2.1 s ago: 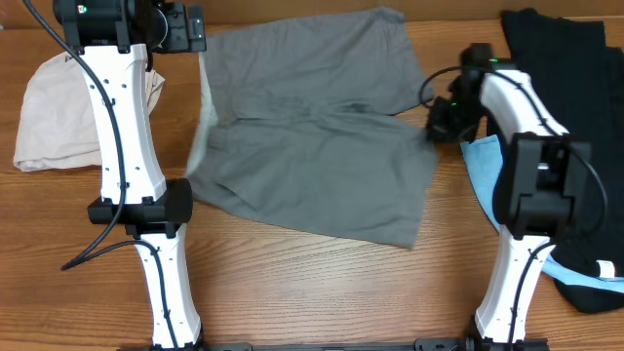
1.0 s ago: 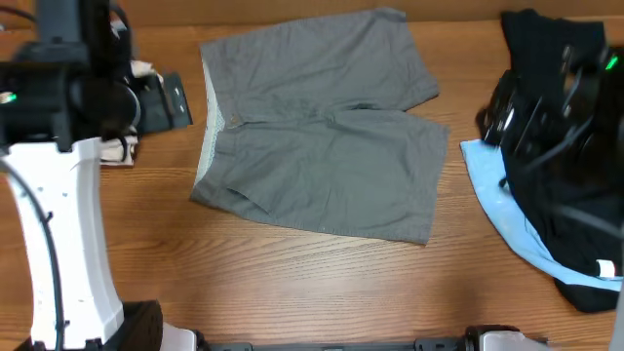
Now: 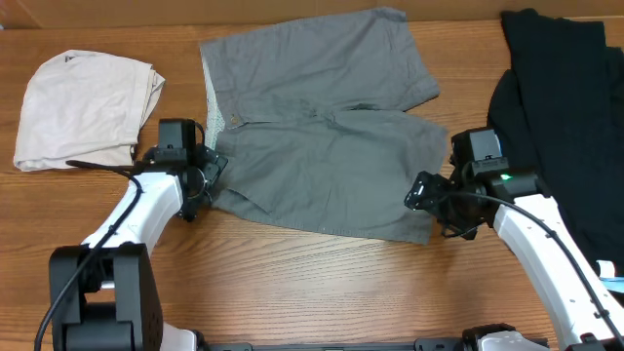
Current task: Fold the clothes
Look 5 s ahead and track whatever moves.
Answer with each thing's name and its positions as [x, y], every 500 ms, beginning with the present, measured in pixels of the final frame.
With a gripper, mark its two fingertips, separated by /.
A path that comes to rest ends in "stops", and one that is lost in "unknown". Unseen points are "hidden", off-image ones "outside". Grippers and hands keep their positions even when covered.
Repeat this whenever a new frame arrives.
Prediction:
grey shorts: [317, 127] [317, 127] [317, 127] [318, 130] [320, 131] [323, 139] [325, 148] [321, 139] [313, 128] stops
robot's left gripper: [193, 203]/[215, 166] [206, 188]/[206, 188] [206, 188]/[206, 188] [207, 189]/[207, 189] [212, 203]/[212, 203] [194, 177]/[194, 177] [180, 180]/[181, 180] [177, 130]/[177, 130] [169, 116]/[184, 98] [155, 117]/[192, 91] [182, 149]/[220, 130]
robot's right gripper: [405, 203]/[442, 222] [401, 222]/[428, 242] [405, 237]/[427, 262] [418, 239]/[419, 239] [441, 220]/[441, 220] [487, 205]/[487, 205] [466, 133]/[466, 133] [431, 67]/[431, 67] [409, 47]/[421, 52] [407, 80]/[447, 95] [412, 110]/[454, 118]

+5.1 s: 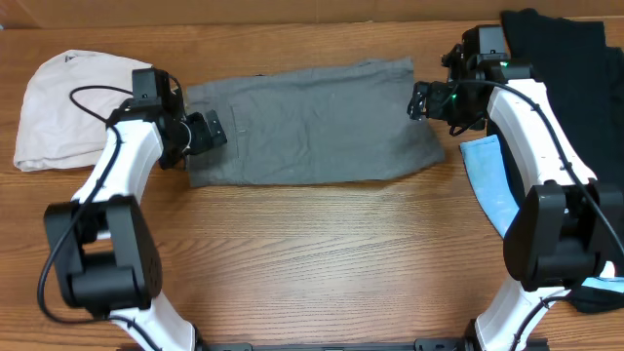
grey shorts: [312, 126] [312, 126] [297, 131] [296, 131] [295, 131] [294, 130] [294, 131] [288, 130] [293, 122] [319, 124] [337, 126]
robot's left gripper: [186, 152]/[224, 135] [193, 150]/[228, 134] [176, 159]/[212, 145] [160, 148]/[198, 133] [157, 163]/[193, 148] [169, 162]/[194, 152] [189, 165]/[189, 165] [177, 125]/[177, 125] [210, 86]/[211, 86] [286, 81]/[287, 81] [341, 94]/[341, 94]
robot's right gripper: [408, 111]/[450, 118] [402, 116]/[443, 121] [401, 116]/[442, 121] [401, 116]/[442, 121] [401, 117]/[441, 122] [401, 118]/[439, 122] [405, 96]/[405, 96] [388, 122]/[388, 122] [372, 133]/[372, 133] stops

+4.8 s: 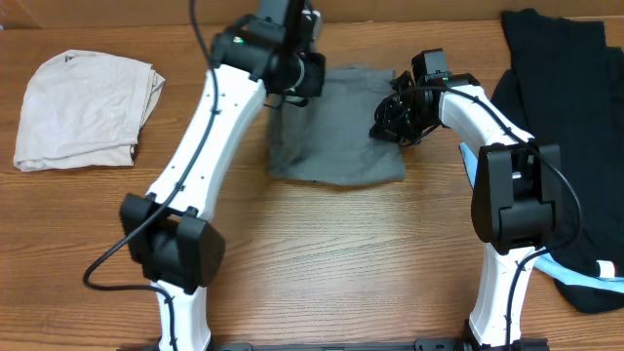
grey shorts: [334, 125] [342, 127] [349, 127] [348, 126] [329, 122] [269, 112] [268, 111] [268, 111] [267, 110] [261, 105] [235, 71]
robot's left gripper: [318, 81]/[318, 81] [363, 99]/[367, 99] [349, 96]/[392, 104] [335, 121]/[370, 146] [295, 138]/[328, 159] [243, 120]/[278, 137] [303, 115]/[338, 126] [298, 136]/[337, 146] [297, 137]/[324, 146] [301, 132]/[303, 133] [242, 94]/[245, 95]
robot's right gripper: [372, 133]/[372, 133] [371, 131]/[371, 131] [427, 90]/[428, 90] [461, 68]/[483, 84] [462, 76]/[486, 91] [458, 75]/[483, 90] [455, 76]/[483, 92] [453, 79]/[483, 96] stops

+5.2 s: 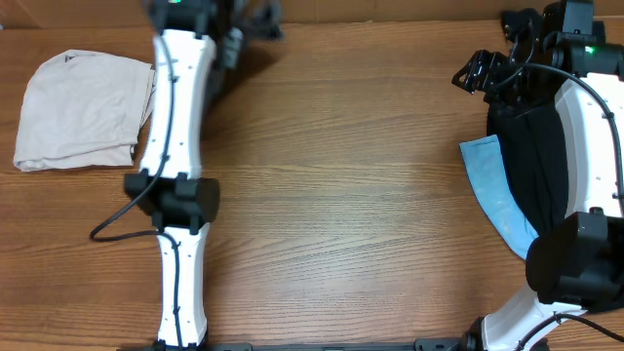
grey shorts: [219, 49] [109, 35] [62, 41] [30, 43] [36, 60] [68, 94] [88, 105] stops
robot's left gripper: [207, 50]/[210, 51] [82, 11]/[86, 11] outside outside outside [64, 108]/[81, 103] [117, 109]/[151, 102] [131, 75]/[169, 72] [194, 46]/[228, 51] [178, 51]/[218, 59] [176, 51]/[217, 60]
robot's right gripper: [453, 82]/[483, 98] [452, 85]/[483, 101] [451, 85]/[481, 103] [448, 84]/[477, 101] [445, 83]/[475, 100] [444, 83]/[473, 100] [442, 82]/[472, 98] [437, 86]/[472, 103] [488, 79]/[547, 95] [508, 95]/[573, 108] [495, 75]/[566, 73]

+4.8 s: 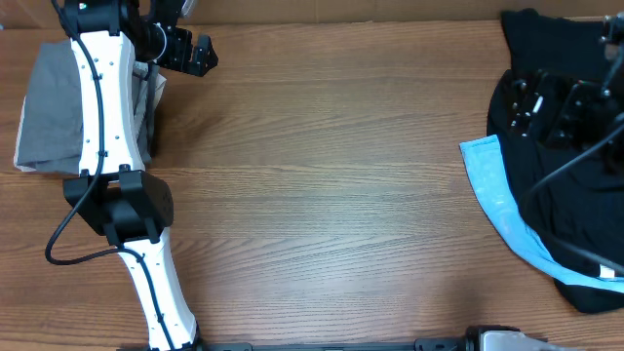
robot's left gripper: [176, 51]/[217, 60] [175, 51]/[217, 60] [175, 51]/[217, 60] [175, 51]/[217, 60] [175, 51]/[217, 60] [208, 53]/[253, 73] [186, 150]/[233, 170] [185, 184]/[236, 206] [185, 196]/[236, 213] stops
robot's right gripper: [501, 86]/[570, 92] [471, 141]/[534, 134] [441, 197]/[490, 192] stops

